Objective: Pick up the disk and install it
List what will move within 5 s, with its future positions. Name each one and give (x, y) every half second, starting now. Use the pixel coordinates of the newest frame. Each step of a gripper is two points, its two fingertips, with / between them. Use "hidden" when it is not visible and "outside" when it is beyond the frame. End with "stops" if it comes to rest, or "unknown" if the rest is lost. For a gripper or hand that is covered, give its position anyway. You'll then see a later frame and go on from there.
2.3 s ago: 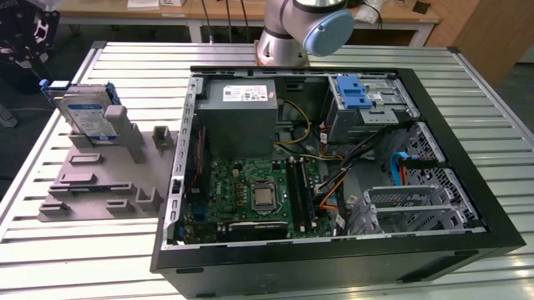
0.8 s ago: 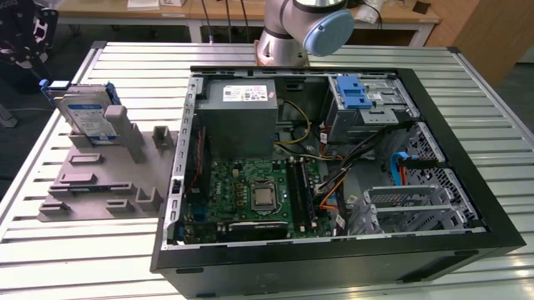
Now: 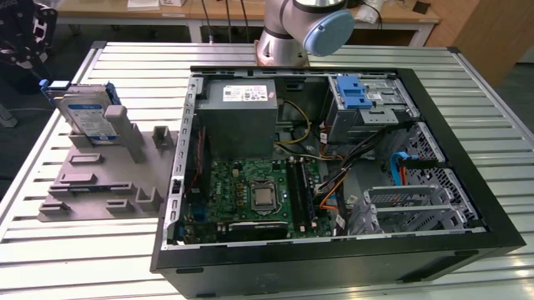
gripper: (45, 76)/(45, 77) (46, 76)/(46, 76) (48, 75)/(48, 75) (49, 75)/(48, 75) (51, 76)/(50, 76) (51, 76)/(50, 76) (50, 76)/(50, 77) (50, 76)/(50, 77) (54, 73)/(47, 81) (58, 72)/(46, 86) (62, 73)/(47, 91)

